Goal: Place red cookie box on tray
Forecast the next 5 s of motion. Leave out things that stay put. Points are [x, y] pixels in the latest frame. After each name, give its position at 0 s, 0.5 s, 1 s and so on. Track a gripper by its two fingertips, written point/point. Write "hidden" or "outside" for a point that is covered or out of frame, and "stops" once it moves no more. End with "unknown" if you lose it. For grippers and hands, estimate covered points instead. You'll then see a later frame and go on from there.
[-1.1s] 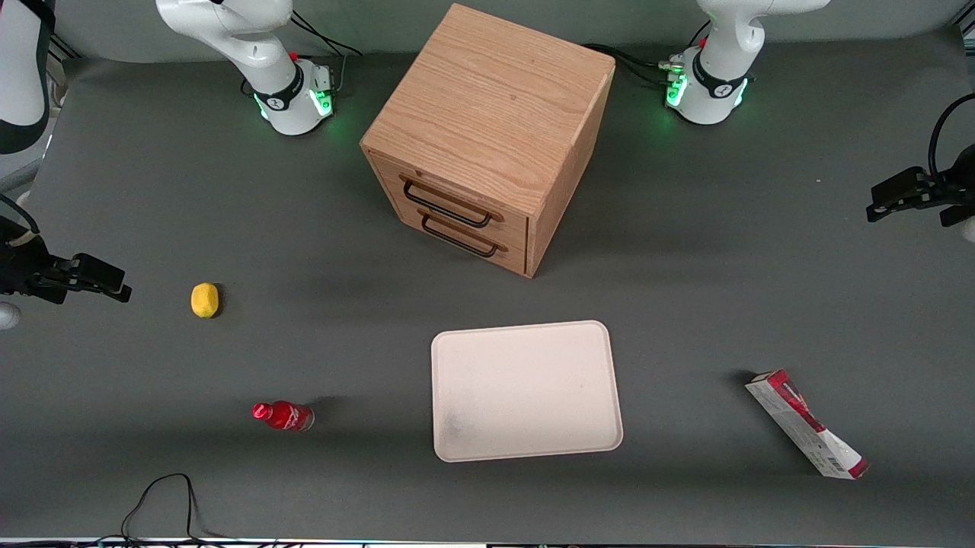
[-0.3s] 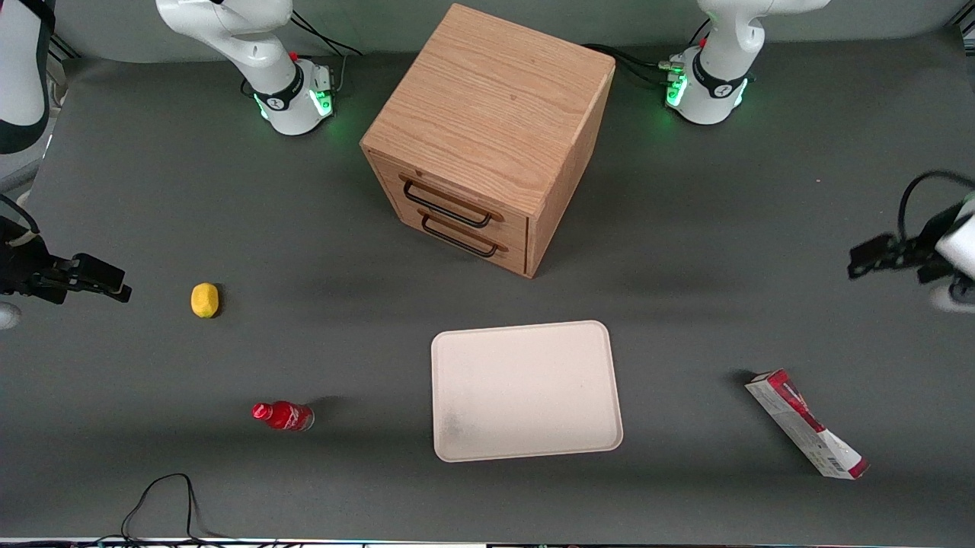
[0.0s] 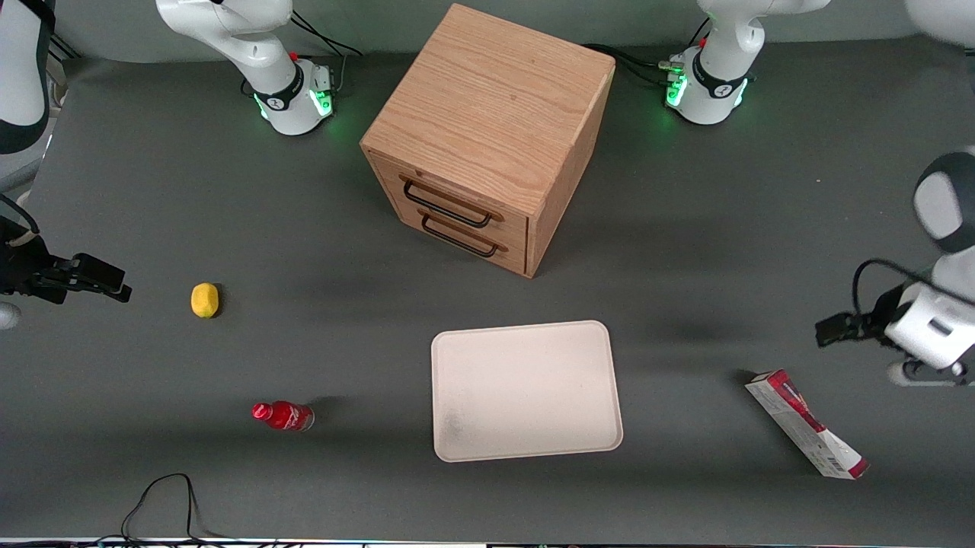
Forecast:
red and white cookie box: [807, 425] [807, 425] [805, 426] [800, 429] [758, 414] [708, 402] [656, 392] [604, 381] stops
gripper: [820, 343]/[876, 342] [791, 408]/[838, 403] [769, 421]/[807, 414] [791, 424]/[795, 423] [762, 411]/[765, 411] [642, 356]/[645, 356] [587, 359]/[590, 359] [583, 374]/[586, 374] [582, 381]/[604, 380] [609, 380]/[660, 374] [769, 302]/[834, 303]

